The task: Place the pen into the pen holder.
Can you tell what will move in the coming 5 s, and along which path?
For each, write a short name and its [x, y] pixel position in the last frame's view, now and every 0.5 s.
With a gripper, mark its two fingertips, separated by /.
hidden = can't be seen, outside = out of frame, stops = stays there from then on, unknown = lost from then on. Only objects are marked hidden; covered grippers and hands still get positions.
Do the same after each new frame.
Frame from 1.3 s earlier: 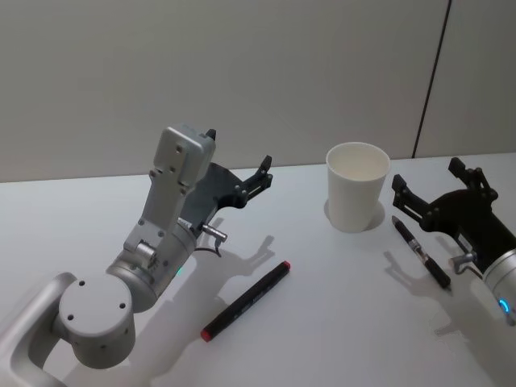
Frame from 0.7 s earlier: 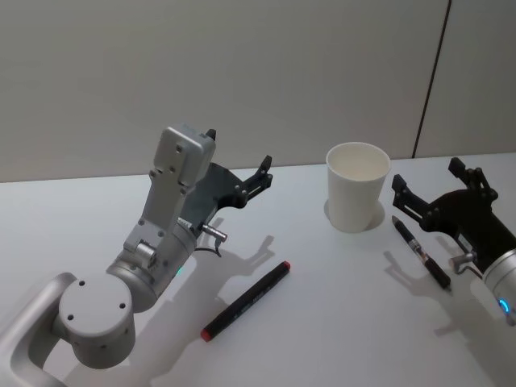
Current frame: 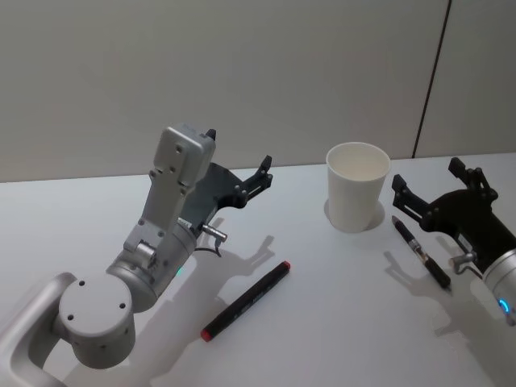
robot's right gripper: [397, 179]/[451, 162] [397, 179]/[451, 162] [395, 179]/[450, 161] [415, 183]/[471, 166] [437, 191]/[494, 180] [422, 199]/[476, 190] [410, 219]/[462, 208] [408, 234]/[460, 223] [394, 246]/[444, 234] [389, 251]/[437, 239] [393, 250]/[426, 242]

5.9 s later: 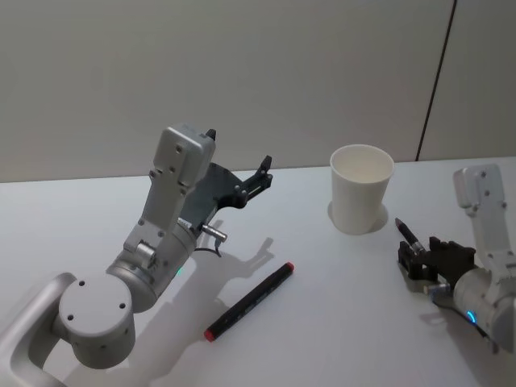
black ballpoint pen: [425, 255] [424, 254] [423, 254] [422, 253] [425, 235] [428, 217] [431, 198] [440, 143] [440, 80] [428, 66] [409, 68]
robot's right gripper: [406, 248]/[431, 243] [413, 248]/[432, 245] [416, 248]/[432, 246] [413, 246]/[424, 244] [410, 241]/[417, 239] [414, 226]/[421, 224] [424, 191]/[432, 189] [436, 140]/[445, 138] [440, 80]/[449, 77] [426, 55]/[435, 52] [406, 70]/[414, 66]

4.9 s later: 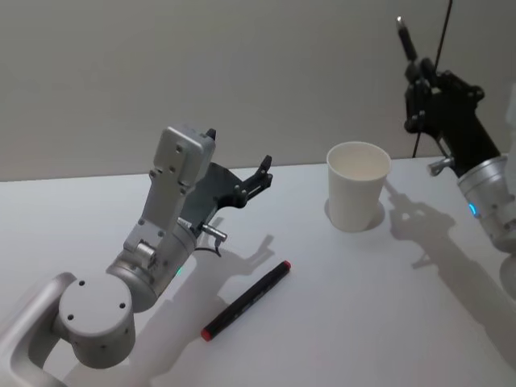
black ballpoint pen: [416, 65] [383, 77] [364, 90] [348, 100] [345, 130] [349, 165] [343, 169] [341, 173] stops
robot's right gripper: [410, 67]/[419, 64] [378, 81]/[387, 77] [360, 92]/[368, 87] [343, 101]/[350, 97] [335, 112]/[342, 108] [322, 121]/[348, 105] [315, 125]/[361, 97] [346, 115]/[397, 91] [359, 120]/[410, 98] [379, 140]/[432, 121] [392, 163]/[447, 145]

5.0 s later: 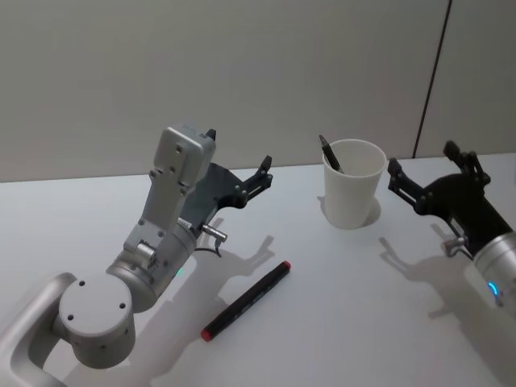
robot's left gripper: [214, 136]/[266, 162] [214, 136]/[266, 162] [216, 137]/[267, 164] [217, 154]/[267, 182] [212, 186]/[260, 217] [215, 223]/[261, 257] [221, 254]/[265, 289] [221, 274]/[264, 309] [220, 287]/[261, 321] [216, 292]/[257, 326] [216, 295]/[257, 329]
robot's right gripper: [392, 163]/[447, 145] [397, 179]/[452, 162] stops

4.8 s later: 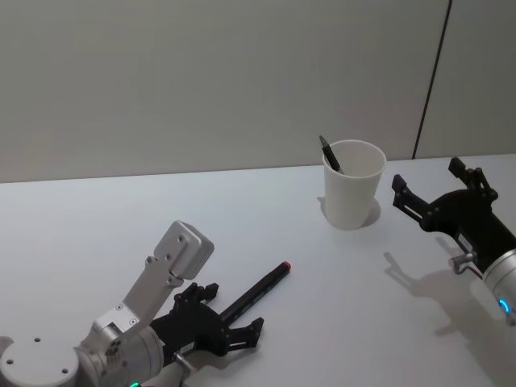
black marker with red ends: [246, 301] [246, 301] [246, 301] [246, 301] [245, 300] [244, 299] [244, 298] [240, 268] [249, 226] [265, 192] [286, 173]
robot's left gripper: [216, 294]/[257, 328] [218, 296]/[258, 329] [222, 300]/[254, 326] [224, 301]/[252, 324] [225, 301]/[249, 320] [230, 306]/[240, 314] [231, 306]/[239, 313] [227, 276]/[236, 282] [228, 233]/[238, 239] [250, 206]/[259, 212] [269, 190]/[279, 197]

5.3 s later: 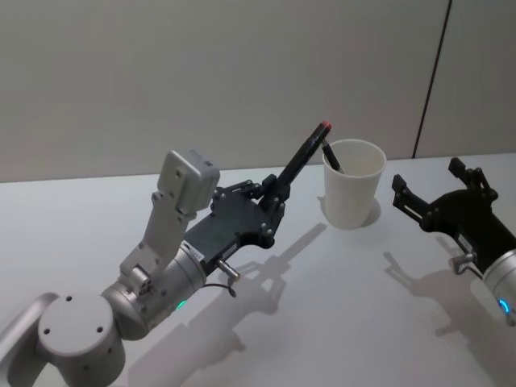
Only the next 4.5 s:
black marker with red ends: [294, 166] [301, 164] [314, 165] [327, 166] [333, 165] stops
robot's left gripper: [275, 184]/[284, 190] [281, 180]/[291, 186] [297, 183]/[306, 190] [309, 182]/[318, 190] [313, 182]/[321, 189] stops
robot's right gripper: [397, 179]/[451, 162] [397, 179]/[451, 162] [397, 179]/[451, 162] [397, 179]/[451, 162] [394, 178]/[448, 160] [394, 169]/[442, 157] [394, 158]/[434, 157] [388, 149]/[416, 165] [357, 147]/[378, 171] [343, 140]/[364, 166]

